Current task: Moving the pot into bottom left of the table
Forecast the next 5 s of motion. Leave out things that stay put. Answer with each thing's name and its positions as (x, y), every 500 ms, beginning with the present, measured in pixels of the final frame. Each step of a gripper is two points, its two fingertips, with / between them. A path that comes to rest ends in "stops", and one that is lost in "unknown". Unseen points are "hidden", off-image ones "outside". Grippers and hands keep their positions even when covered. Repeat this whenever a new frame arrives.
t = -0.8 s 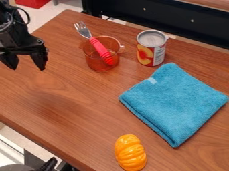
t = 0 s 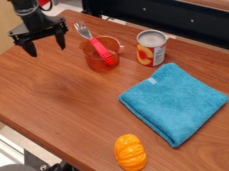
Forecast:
orange transparent pot: (102, 53) (102, 53) (102, 53) (102, 53) (102, 53) (102, 54) (100, 56) (93, 58) (83, 59) (69, 60) (38, 64)
fork with red handle: (95, 44) (95, 44) (95, 44) (95, 44) (95, 44) (95, 44) (94, 47) (88, 49) (78, 50) (65, 52) (35, 56)
black robot gripper: (35, 56)/(63, 49) (50, 60)/(75, 51) (65, 64)/(86, 52) (77, 68)/(96, 54) (76, 74)/(94, 59) (78, 77)/(93, 65) (84, 74)/(90, 69) (79, 74)/(82, 71) (67, 75)/(71, 72) (51, 76)/(56, 73) (19, 79)/(24, 76)

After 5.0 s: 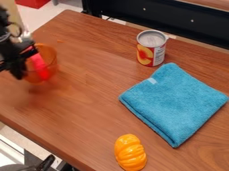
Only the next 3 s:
orange transparent pot: (38, 64) (27, 73) (27, 75) (30, 76) stops
fork with red handle: (35, 56) (24, 65) (25, 68) (29, 68) stops
black robot gripper: (19, 79)/(24, 76) (7, 88)/(12, 85) (7, 89)/(13, 85) (8, 89)/(21, 81) (4, 83)/(28, 71) (15, 72)/(43, 59) (38, 59)/(67, 49)

